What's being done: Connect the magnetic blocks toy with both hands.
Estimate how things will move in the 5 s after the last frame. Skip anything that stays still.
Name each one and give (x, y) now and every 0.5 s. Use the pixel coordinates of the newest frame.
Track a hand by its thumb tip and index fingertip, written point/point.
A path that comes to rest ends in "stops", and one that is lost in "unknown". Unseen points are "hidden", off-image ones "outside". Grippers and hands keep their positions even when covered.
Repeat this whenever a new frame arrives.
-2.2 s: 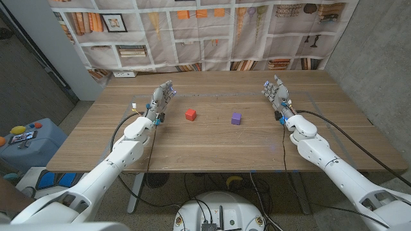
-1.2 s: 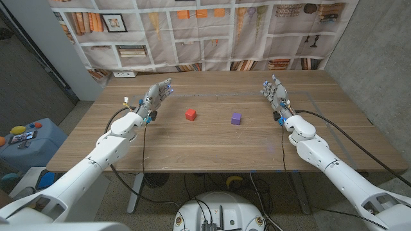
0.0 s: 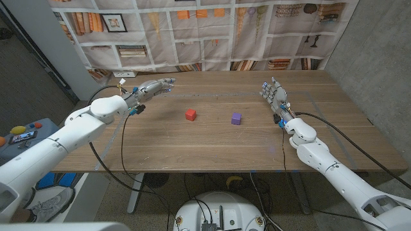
left robot hand: (172, 86)/(175, 80) (176, 92)/(179, 83) (179, 98)/(183, 87) (180, 103)/(187, 92) (181, 107)/(189, 96) (183, 110)/(191, 99) (184, 112)/(192, 101) (185, 114)/(193, 103) (185, 117)/(193, 105) stops

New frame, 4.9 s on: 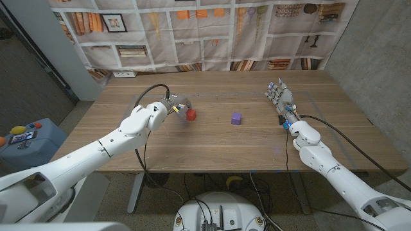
red magnetic cube: (191, 115) (191, 115) (191, 115) (191, 115) (192, 114) (194, 112) (195, 109) (196, 106) stops
left robot hand: (185, 118)/(191, 107) (186, 118)/(190, 108) (188, 118)/(191, 108) (188, 117)/(191, 108) (188, 116)/(192, 107) (190, 113)/(194, 105) (191, 110)/(195, 102) (192, 108)/(196, 99) stops
right robot hand: (279, 79)/(272, 83) (279, 80)/(272, 83) (279, 80)/(272, 83) (279, 79)/(271, 83) (280, 79)/(272, 83) (279, 78)/(270, 81) (273, 81)/(267, 80) (267, 84)/(264, 78) (263, 89)/(257, 80) (257, 94)/(253, 83) (248, 98)/(251, 86)

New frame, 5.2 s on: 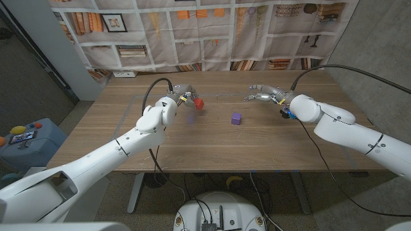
left robot hand: (194, 106)/(197, 98) (195, 107)/(198, 98) (196, 108)/(198, 99) (197, 109)/(198, 100) (197, 110)/(198, 101) (198, 111)/(199, 102) (199, 111)/(199, 102) stops
right robot hand: (244, 99)/(250, 87) (242, 107)/(247, 93) (239, 114)/(244, 98) (237, 118)/(240, 102) (235, 121)/(237, 105) (235, 122)/(237, 108) stops

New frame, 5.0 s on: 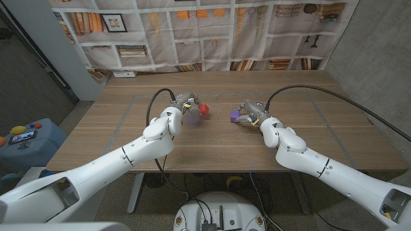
red magnetic cube: (204, 110) (204, 109) (207, 107) (211, 106) (214, 105) (215, 104) (216, 104) stops
purple magnetic cube: (235, 116) (236, 112) (238, 109) (239, 108) (238, 106) (236, 106) (233, 105) (231, 104) (229, 103) stops
left robot hand: (200, 113)/(200, 103) (202, 112)/(201, 102) (204, 110)/(204, 101) (207, 109)/(207, 100) (210, 108)/(210, 99) (212, 107)/(211, 98) (213, 107)/(212, 98) stops
right robot hand: (235, 120)/(239, 109) (236, 117)/(240, 106) (238, 114)/(242, 103) (239, 112)/(242, 101) (239, 110)/(242, 100) (236, 109)/(239, 99) (234, 108)/(236, 99) (232, 107)/(234, 98) (230, 106)/(232, 96) stops

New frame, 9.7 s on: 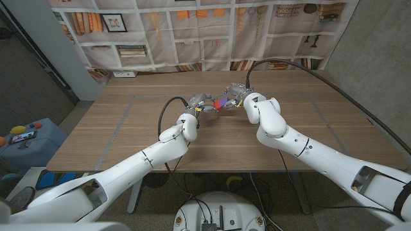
red magnetic cube: (218, 105) (216, 105) (214, 105) (210, 105) (206, 105) (202, 105) (200, 108) (199, 112) (198, 114) stops
purple magnetic cube: (224, 103) (223, 102) (220, 102) (217, 102) (213, 103) (209, 104) (206, 108) (205, 111) stops
left robot hand: (215, 108)/(214, 100) (213, 108)/(213, 99) (209, 107)/(209, 99) (206, 107)/(206, 99) (202, 107)/(202, 99) (198, 107)/(199, 99) (195, 109)/(197, 101) (194, 113)/(196, 105) stops
right robot hand: (223, 107)/(225, 93) (222, 108)/(225, 92) (222, 106)/(227, 91) (224, 101)/(228, 88) (225, 97)/(230, 86) (227, 92)/(232, 83) (231, 87)/(235, 80) (234, 84)/(238, 79) stops

